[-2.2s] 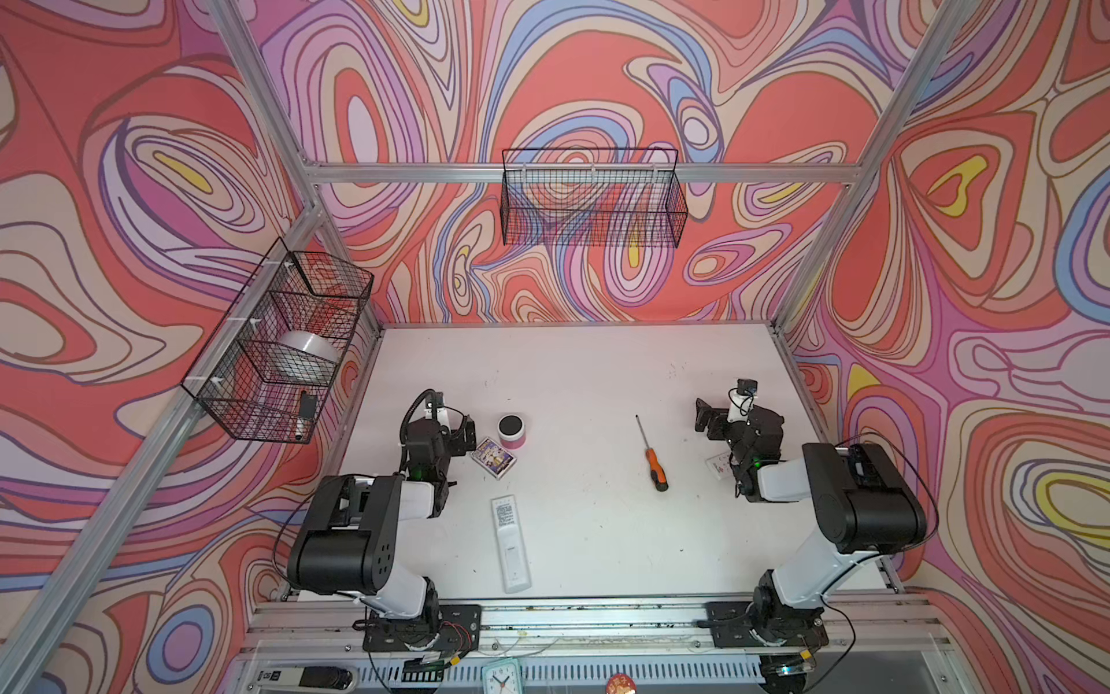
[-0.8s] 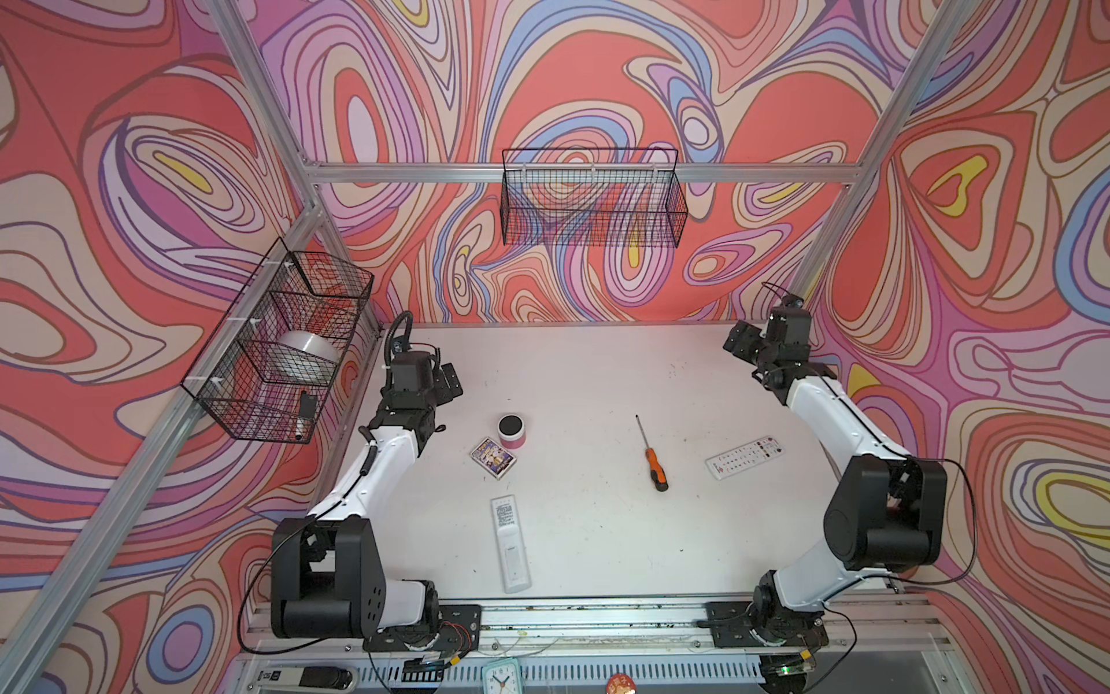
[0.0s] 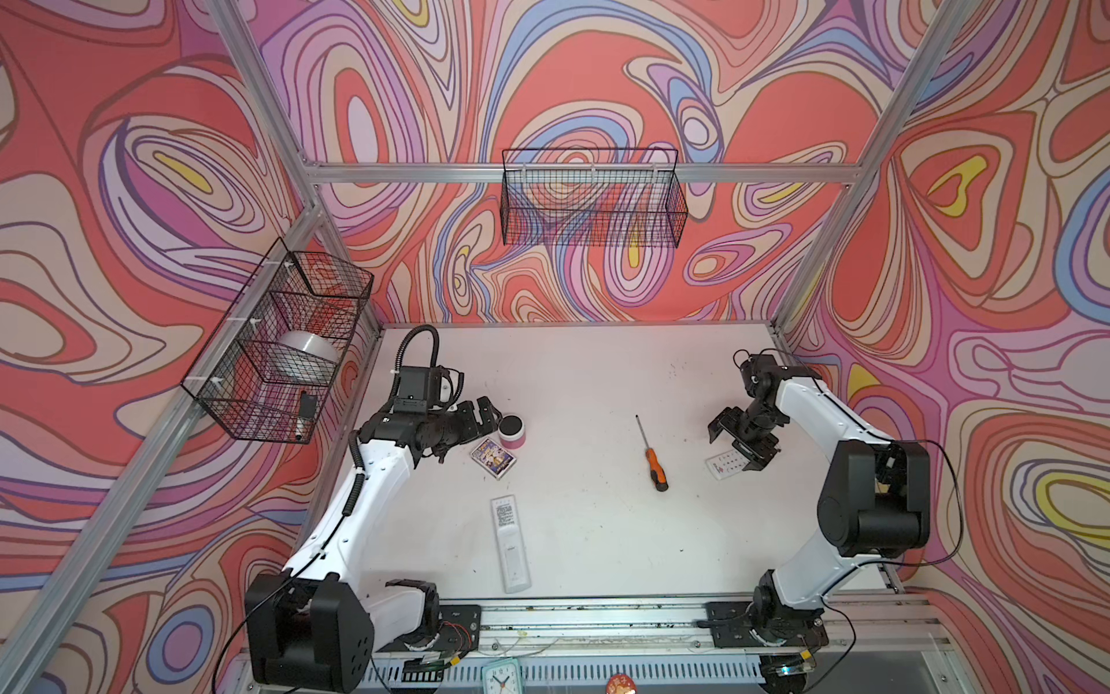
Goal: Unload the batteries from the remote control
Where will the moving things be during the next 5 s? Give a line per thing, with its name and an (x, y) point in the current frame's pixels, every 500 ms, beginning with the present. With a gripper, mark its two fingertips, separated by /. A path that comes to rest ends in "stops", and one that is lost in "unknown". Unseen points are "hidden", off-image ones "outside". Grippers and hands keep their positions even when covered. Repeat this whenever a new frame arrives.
white remote control: (744, 458) (744, 458) (741, 456) (739, 455) (673, 413) (607, 404) (602, 406) (596, 407) (590, 412) (583, 423) (573, 416)
robot's left gripper: (462, 433)/(500, 416) (467, 437)/(504, 419) (470, 438)/(506, 420) (480, 436)/(512, 415) (547, 428)/(576, 412) (582, 430)/(604, 424) (571, 437)/(594, 431) (585, 435)/(592, 433) (572, 437)/(580, 438) (539, 447)/(545, 457) (517, 417)/(523, 427)
robot's right gripper: (714, 442)/(745, 469) (736, 441)/(762, 470) (736, 442)/(758, 469) (736, 446)/(750, 464) (669, 398)/(680, 416) (602, 389)/(612, 407) (592, 389)/(603, 407) (589, 388)/(599, 406) (584, 383)/(601, 406) (612, 380)/(637, 398) (594, 388)/(614, 413)

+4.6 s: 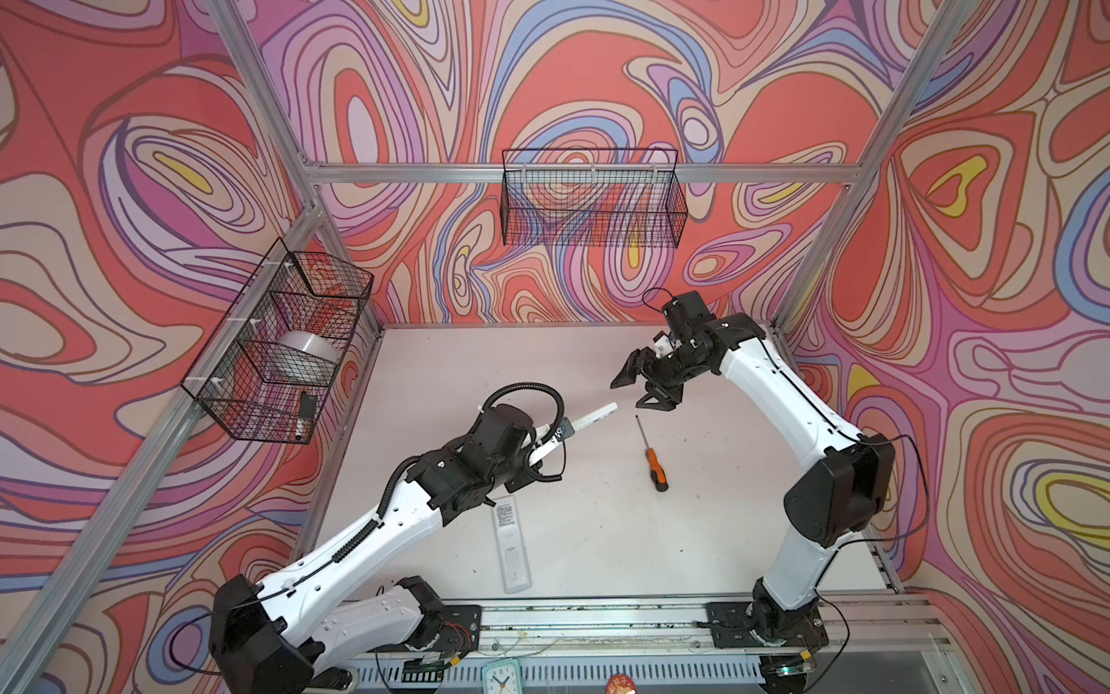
white remote control: (581, 425) (571, 414) (562, 403) (575, 394) (587, 405) (580, 416) (574, 414) (558, 402) (531, 384) stops
small white battery cover: hidden hidden hidden (574, 408) (580, 428) (576, 442) (570, 442) (561, 430) (549, 408) stops
robot's left gripper: (531, 439)/(537, 449) (517, 416)/(522, 426) (516, 416)/(522, 426) (513, 409)/(543, 449) (534, 412)/(570, 430) (586, 410)/(594, 396) (596, 394)/(596, 391) (563, 378)/(567, 373) (529, 365)/(532, 360) stops
robot's right gripper: (612, 385)/(636, 405) (589, 381)/(607, 406) (567, 382)/(575, 393) (574, 377)/(578, 383) (579, 363)/(584, 364) (567, 373)/(568, 374) (564, 367)/(566, 370) (602, 334)/(611, 345) (560, 384)/(567, 396) (548, 392)/(556, 404) (537, 400)/(541, 410)

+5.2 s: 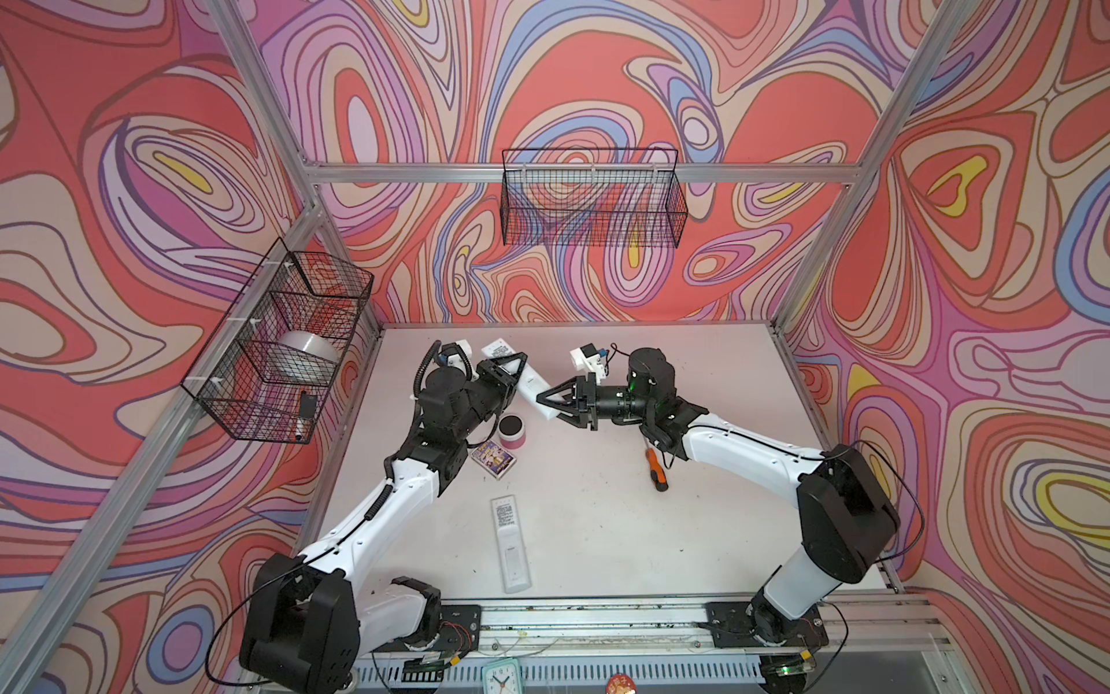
white remote control: (522, 380) (548, 397) (569, 397) (569, 397) (560, 420) (545, 442) (550, 452) stops
small white battery cover: (543, 401) (569, 413) (593, 413) (593, 413) (585, 437) (567, 456) (571, 464) stops
robot's left gripper: (524, 362)/(526, 355) (540, 385)/(543, 365) (539, 386)/(541, 368) (541, 383)/(542, 379) (533, 403)/(536, 399) (519, 432)/(523, 428) (521, 444)/(525, 440) stops
robot's right gripper: (537, 399)/(540, 407) (563, 412)/(566, 417) (591, 414)/(592, 419) (591, 415)/(593, 422) (630, 379)/(658, 399) (597, 395)/(626, 417) (584, 395)/(615, 413) (565, 445)/(595, 462) (566, 452)/(595, 468) (564, 454)/(592, 469) (556, 454)/(584, 468)

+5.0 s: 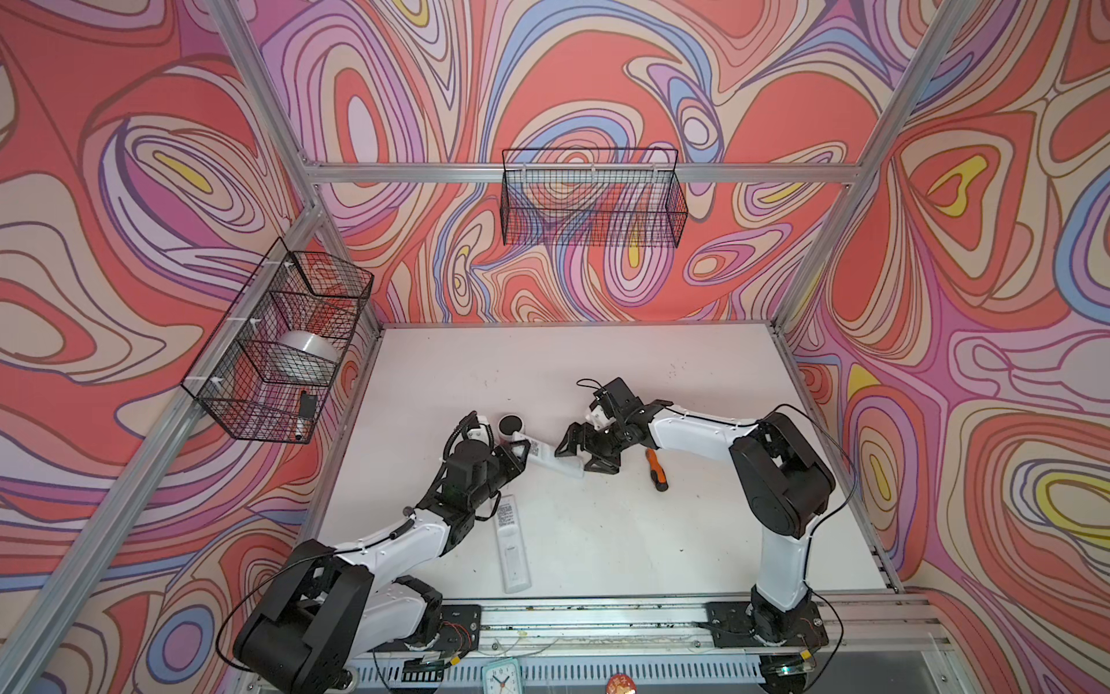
white remote control: (552, 458) (548, 455) (548, 456) (546, 456) (546, 455) (546, 455) (546, 455) (550, 457) (570, 469) (582, 484) (567, 514)
small white battery cover: (571, 467) (567, 465) (571, 466) (587, 462) (585, 463) (583, 465) (586, 467) (604, 468) (614, 475) stops
robot's left gripper: (524, 447)/(528, 444) (522, 446)/(526, 443) (524, 445)/(528, 443) (523, 444)/(528, 442) (524, 442)/(529, 440) (524, 442)/(529, 440) (524, 442)/(529, 440) (530, 441)/(536, 440) (549, 449)/(554, 447) (566, 458)/(571, 455) (546, 485)/(563, 478)
robot's right gripper: (556, 454)/(584, 468) (556, 455)/(586, 465) (559, 456)/(592, 463) (588, 451)/(626, 460) (585, 430)/(619, 441) (569, 459)/(588, 463) (580, 464)/(581, 464) (596, 441)/(635, 449) (636, 445)/(678, 447) (640, 454)/(682, 457) (637, 455)/(678, 458)

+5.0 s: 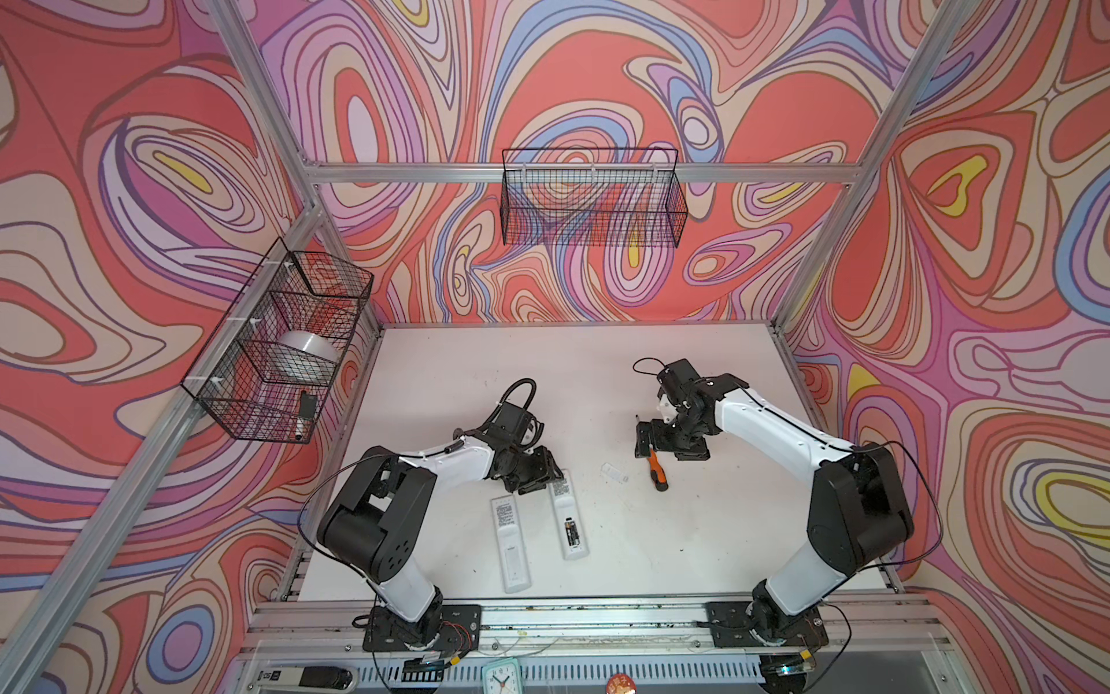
orange-handled screwdriver: (652, 456) (652, 456) (652, 456) (654, 451) (607, 383) (579, 405) (579, 417) (579, 420) (575, 403) (567, 380) (562, 376)
robot's left gripper: (546, 485)/(563, 478) (537, 477)/(565, 466) (523, 445)/(551, 438) (517, 436)/(546, 420) (547, 409)/(565, 391) (554, 396)/(566, 383) (556, 390)/(563, 382) (562, 385)/(563, 384) (556, 378)/(557, 377) (535, 354)/(535, 352) (529, 358)/(529, 357)
robot's right gripper: (637, 455)/(678, 458) (643, 465)/(682, 468) (649, 476)/(673, 476) (652, 468)/(663, 468) (605, 398)/(613, 399) (582, 424)/(590, 423) (584, 437)/(591, 435) (584, 439)/(591, 437) (589, 414)/(617, 421) (578, 367)/(591, 388) (561, 368)/(567, 383)

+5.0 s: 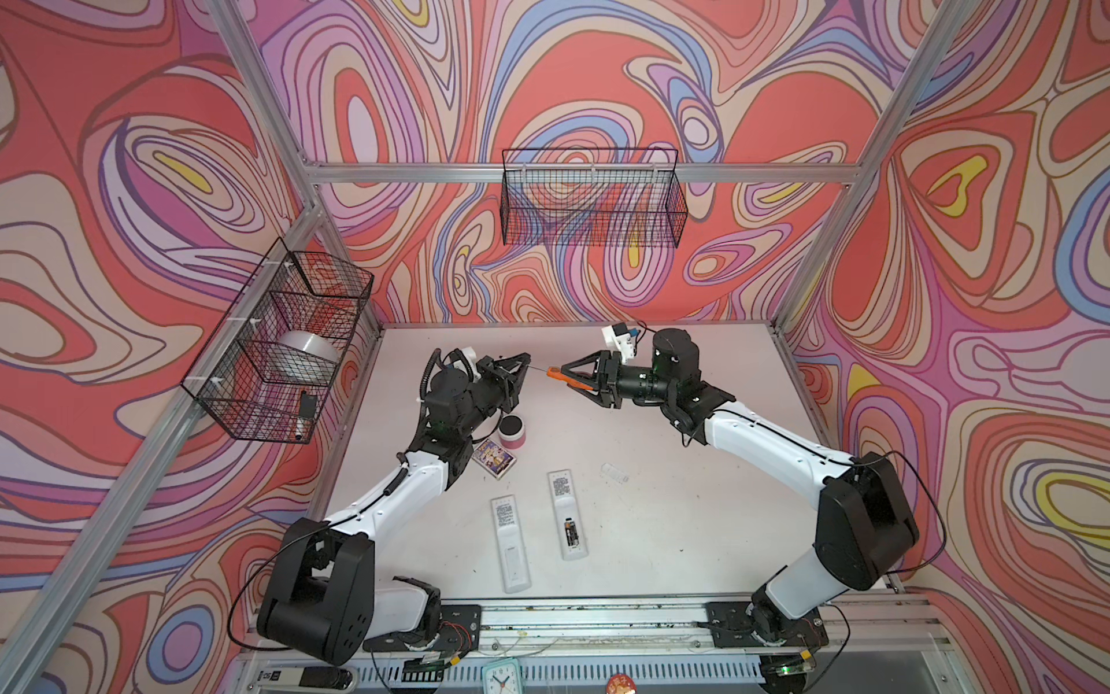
orange-handled screwdriver: (562, 376) (567, 373) (576, 382) (587, 473) (583, 521) (587, 514) (626, 465) (671, 414) (665, 405) (668, 395) (669, 389)
robot's left gripper: (529, 358)/(528, 356) (529, 354)/(529, 352) (511, 388)/(516, 365) (486, 430)/(513, 411) (492, 439)/(519, 421) (503, 455)/(529, 439) (529, 474)/(553, 493) (549, 499)/(542, 543) (573, 496)/(563, 535) (573, 503)/(567, 530) (579, 505)/(577, 521)
robot's right gripper: (562, 369)/(567, 383) (564, 369)/(566, 375) (581, 381)/(586, 386) (583, 490)/(593, 490) (590, 516)/(601, 513) (590, 507)/(601, 503) (651, 447)/(662, 449) (667, 412)/(677, 416) (664, 404)/(674, 407) (670, 397)/(679, 400) (680, 375)/(690, 380)

